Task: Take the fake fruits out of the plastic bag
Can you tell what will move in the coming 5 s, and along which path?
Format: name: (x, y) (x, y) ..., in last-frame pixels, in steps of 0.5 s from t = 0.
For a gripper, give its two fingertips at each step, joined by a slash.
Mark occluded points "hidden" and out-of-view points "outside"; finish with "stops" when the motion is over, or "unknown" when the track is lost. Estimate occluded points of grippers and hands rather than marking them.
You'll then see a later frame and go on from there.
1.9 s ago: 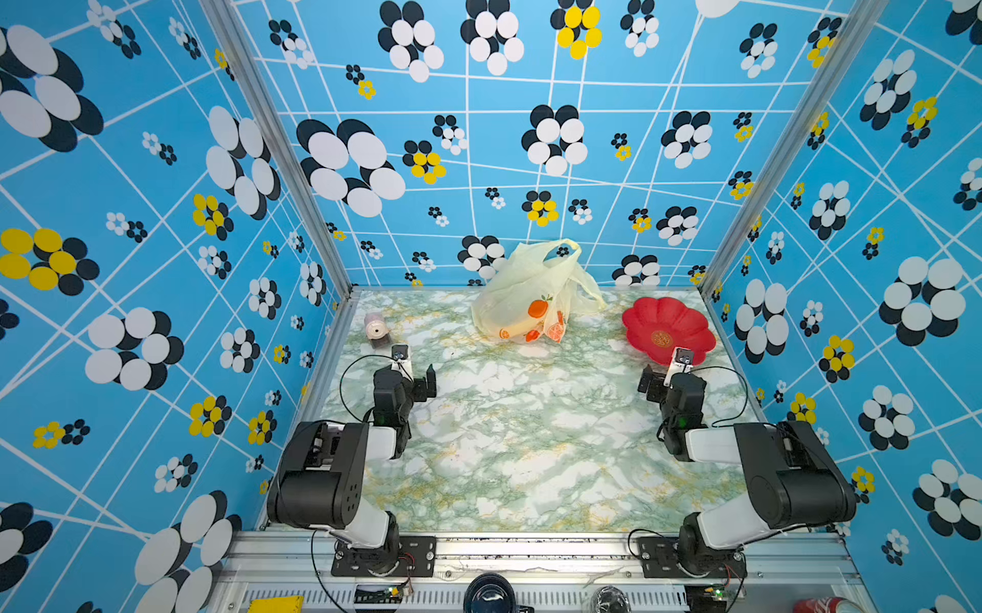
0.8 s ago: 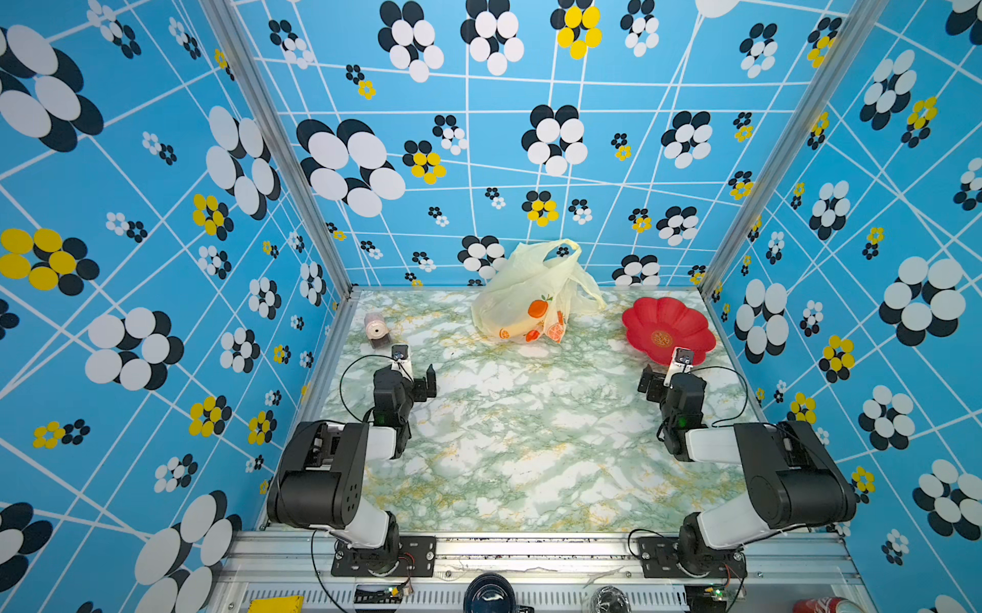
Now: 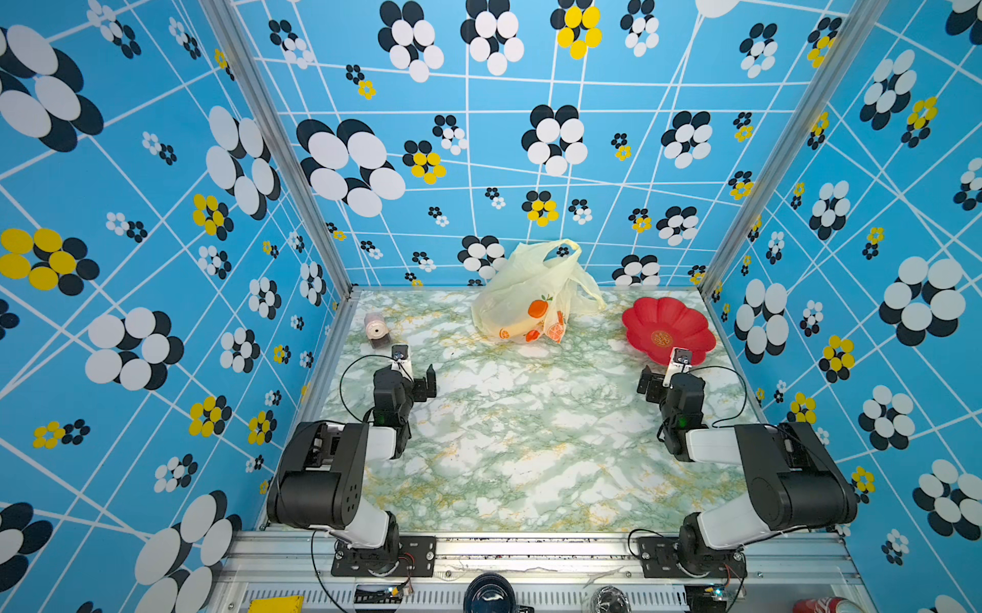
pale yellow plastic bag: (532, 296) (532, 296) (532, 296) (532, 296) (532, 296) (532, 293) (538, 290) (535, 315) (522, 347) (515, 357) (523, 368)
green grapes: hidden hidden hidden hidden hidden hidden hidden (523, 325) (516, 341) (512, 354) (518, 359)
left gripper: (402, 366)/(431, 365) (394, 356)/(425, 354) (373, 342)/(396, 337) (488, 318)/(502, 313) (555, 297)/(566, 295) (568, 289)/(579, 289) (542, 293)/(550, 294) (507, 332)/(514, 335) (477, 377)/(483, 380) (468, 390)/(474, 394) (468, 396)/(474, 399)
right gripper: (646, 366)/(674, 368) (648, 357)/(677, 359) (695, 339)/(717, 354) (675, 359)/(698, 370) (665, 374)/(688, 383) (661, 387)/(682, 393) (652, 393)/(672, 395) (625, 396)/(643, 394) (593, 392)/(609, 387) (559, 375)/(570, 369) (576, 368)/(581, 364)

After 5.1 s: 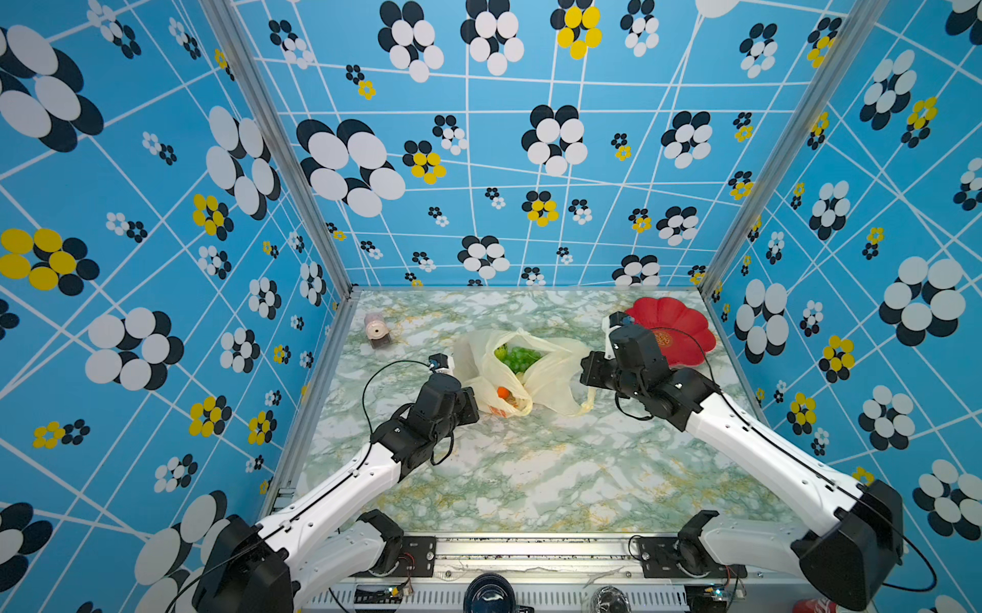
pale yellow plastic bag: (525, 371) (529, 383) (532, 390) (534, 397) (539, 399) (545, 382) (548, 381) (548, 380) (547, 382) (542, 390) (542, 390)
green grapes: (520, 360) (535, 369) hidden hidden (543, 379) (540, 380) (540, 380) hidden hidden (535, 380) (535, 380)
orange: (505, 392) (508, 402) hidden hidden hidden (520, 406) (522, 408) hidden (524, 409) stops
round green fruit: (503, 354) hidden hidden hidden hidden (519, 368) hidden (523, 365) hidden (525, 369) (524, 366)
left gripper: (468, 397)/(474, 400) (460, 408)/(466, 411) (499, 386)/(506, 390) (538, 365)/(546, 369) (540, 346)/(547, 351) (483, 340)/(490, 343) (524, 366)/(538, 364) (555, 402)/(569, 405) (530, 384)/(541, 387) (495, 387)/(505, 390) (499, 392)/(508, 393)
right gripper: (582, 368)/(586, 363) (595, 400)/(600, 395) (598, 398)/(602, 394) (601, 396)/(605, 392) (612, 392)/(616, 387) (613, 380)/(616, 375) (609, 377)/(612, 372) (608, 375)/(611, 371) (606, 376)/(609, 372) (596, 381)/(599, 376) (591, 381)/(594, 376)

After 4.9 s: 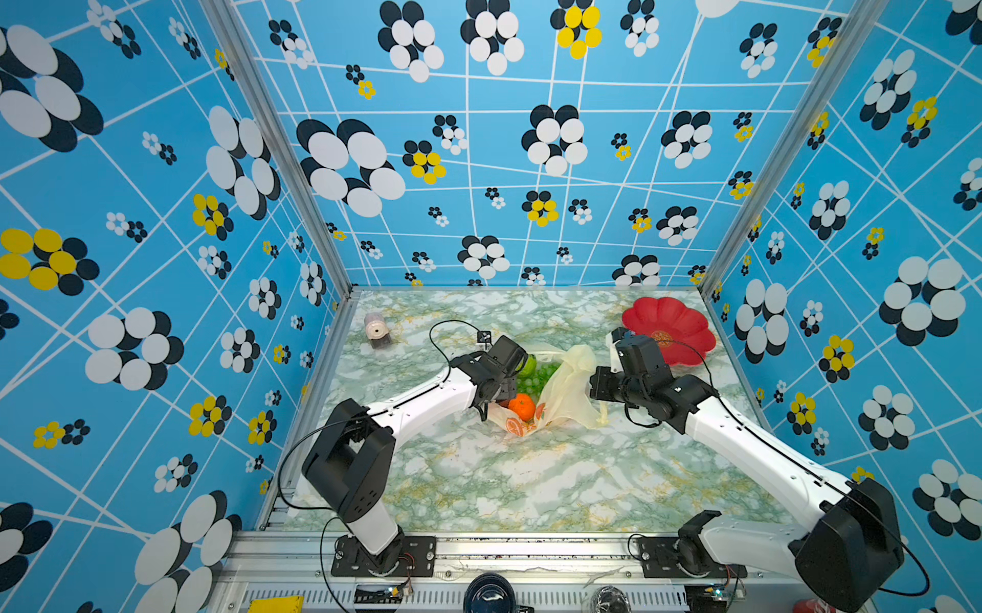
pale yellow plastic bag: (542, 391) (541, 387) (541, 384) (540, 380) (536, 384) (531, 388) (524, 364) (517, 368) (524, 371) stops
green grapes: (535, 380) (532, 379) (528, 377) (525, 375) (526, 377) (528, 379) (524, 361) (517, 368) (519, 368) stops
orange: (520, 408) (521, 406) (521, 404) (522, 402) (524, 403) (526, 405) (523, 390) (514, 385) (514, 387) (520, 390) (521, 393)
round green fruit: (525, 366) (520, 367) (516, 367) (511, 368) (510, 369) (509, 369) (506, 360) (501, 364) (497, 360) hidden (508, 357)
left gripper: (500, 391)/(509, 392) (494, 395)/(502, 397) (487, 399)/(494, 402) (480, 403)/(486, 406) (491, 402)/(497, 405) (500, 402)/(506, 405) (472, 372)/(477, 375) (449, 368)/(454, 371) (481, 383)/(489, 386) (506, 374)/(516, 374) (483, 359)/(491, 360)
right gripper: (591, 383)/(594, 379) (594, 371)/(597, 366) (597, 359)/(600, 354) (600, 346)/(603, 342) (573, 366)/(575, 360) (546, 383)/(548, 375) (559, 343)/(560, 336) (572, 367)/(573, 361) (575, 383)/(577, 376) (581, 388)/(583, 382) (578, 395)/(581, 389)

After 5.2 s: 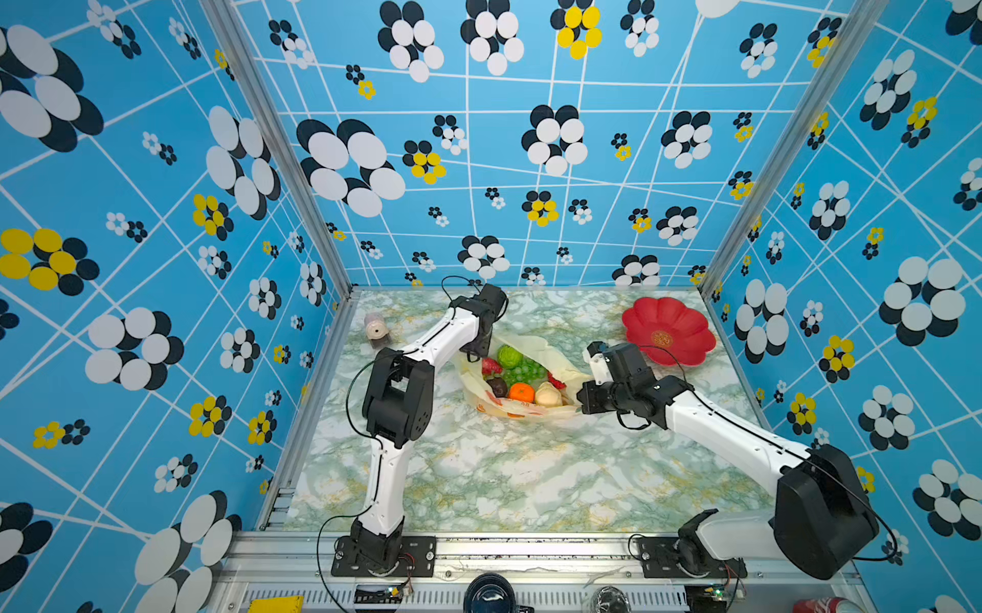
pale yellow plastic bag: (522, 379) (523, 383) (526, 380) (533, 375) (532, 376) (534, 377) (532, 378) (528, 379) (526, 379) (518, 372) (507, 360)
green grapes: (525, 372) (526, 369) (526, 371) (523, 372) (520, 371) (520, 371) (519, 372) (518, 372) (517, 372) (513, 366) (506, 356)
red apple: (554, 375) (557, 374) (558, 374) (557, 369) (552, 368) (552, 367) (549, 364) (546, 367) (545, 369) (541, 362) (536, 351)
cream pear: (548, 395) (551, 398) (551, 395) (553, 391) (552, 392) (552, 392) (548, 389) (544, 390) (543, 392) (539, 384) (532, 372)
round green fruit: (508, 357) (511, 360) (511, 365) (503, 366) (499, 365) (498, 365) (497, 368) (496, 368) (496, 368) (491, 362) (484, 354)
yellow banana: hidden (520, 414) hidden hidden hidden (530, 411) hidden (520, 417) (520, 417) (517, 407) (513, 393)
small red fruit: (491, 368) (493, 375) hidden (492, 378) (486, 379) (487, 381) (487, 385) (486, 384) (485, 384) (479, 380) (470, 372)
left gripper: (473, 352)/(479, 354) (491, 372)/(500, 374) (488, 392)/(497, 394) (477, 387)/(484, 389) (475, 381)/(482, 384) (481, 386)/(488, 389) (475, 395)/(481, 398) (475, 399)/(481, 402) (477, 400)/(483, 403) (469, 391)/(475, 394) (456, 376)/(462, 379)
right gripper: (577, 398)/(580, 392) (575, 398)/(578, 392) (583, 392)/(586, 388) (585, 384)/(588, 379) (576, 379)/(579, 372) (559, 350)/(562, 340) (555, 333)/(556, 326) (562, 330)/(565, 324) (559, 351)/(561, 343) (554, 357)/(556, 349) (555, 346)/(556, 339)

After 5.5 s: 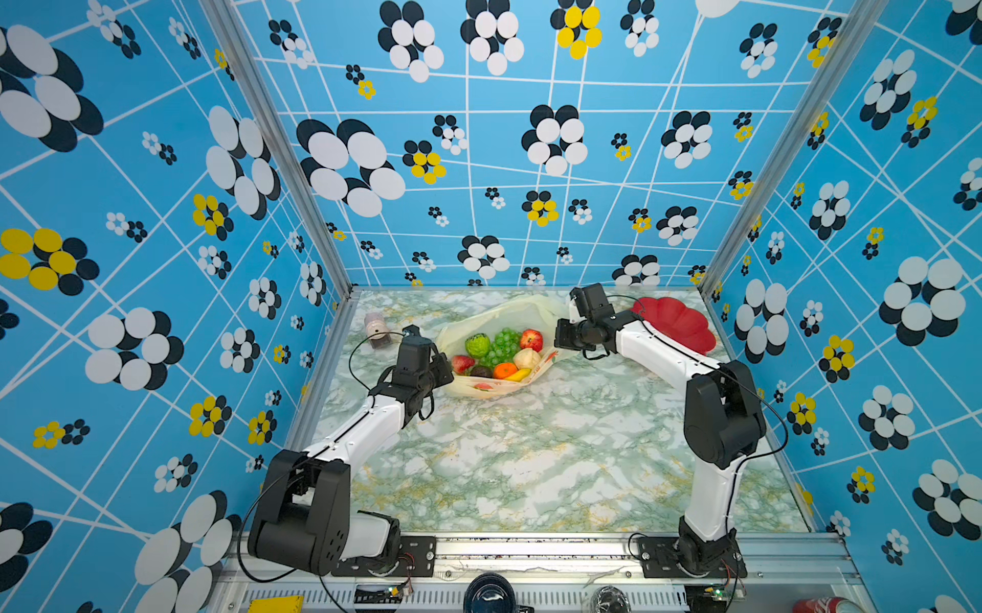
pale yellow plastic bag: (497, 349) (507, 364) (508, 366) (500, 352) (479, 334) (486, 342) (491, 347) stops
green grapes: (500, 346) (496, 352) (496, 352) (496, 347) (471, 332) stops
orange: (505, 372) (508, 378) (509, 379) (508, 369) (486, 352) stops
red apple: (531, 340) (528, 346) (528, 346) (525, 340) (497, 319) stops
cream pear: (526, 360) (533, 372) (535, 374) (530, 359) (505, 339) stops
round green fruit: (477, 346) (477, 359) (477, 360) (476, 348) (452, 336) (456, 345) (459, 351) hidden hidden hidden (459, 348)
small red fruit: (462, 365) (470, 370) (471, 372) (463, 366) (440, 354) hidden hidden hidden hidden hidden hidden
left gripper: (443, 363)/(450, 366) (460, 388)/(464, 391) (464, 392)/(469, 395) (454, 372)/(459, 375) (437, 363)/(442, 366) (449, 374)/(455, 377) (463, 375)/(470, 379) (467, 364)/(474, 368) (462, 364)/(470, 368) (458, 365)/(465, 368) (447, 363)/(454, 366)
right gripper: (555, 336)/(557, 329) (554, 360)/(556, 354) (553, 374)/(554, 366) (547, 356)/(549, 348) (526, 331)/(528, 325) (533, 341)/(535, 334) (534, 350)/(536, 342) (527, 353)/(530, 344) (527, 352)/(530, 342) (528, 350)/(531, 339) (569, 360)/(575, 346)

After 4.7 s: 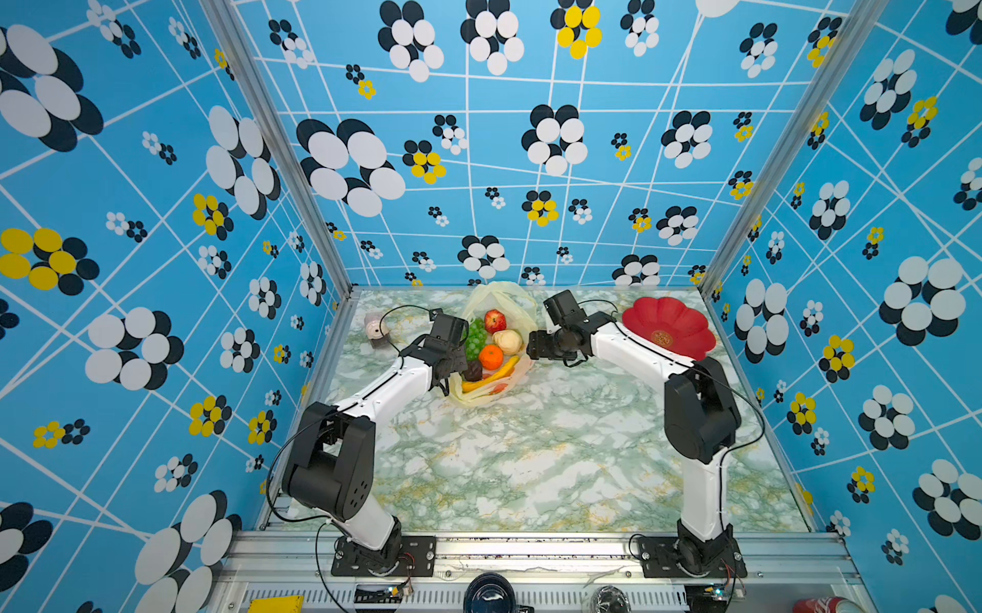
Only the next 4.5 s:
red flower-shaped bowl: (667, 331) (667, 331) (667, 331) (667, 326) (666, 325) (666, 325) (651, 337) (616, 357) (579, 402) (568, 422)
right gripper: (528, 349)/(531, 339) (618, 366)/(630, 351) (664, 369)/(678, 358) (680, 360)/(692, 354) (684, 345)/(701, 339) (681, 349)/(689, 345) (676, 361)/(682, 357) (652, 382)/(658, 378) (624, 418)/(628, 414) (612, 432)/(618, 428)

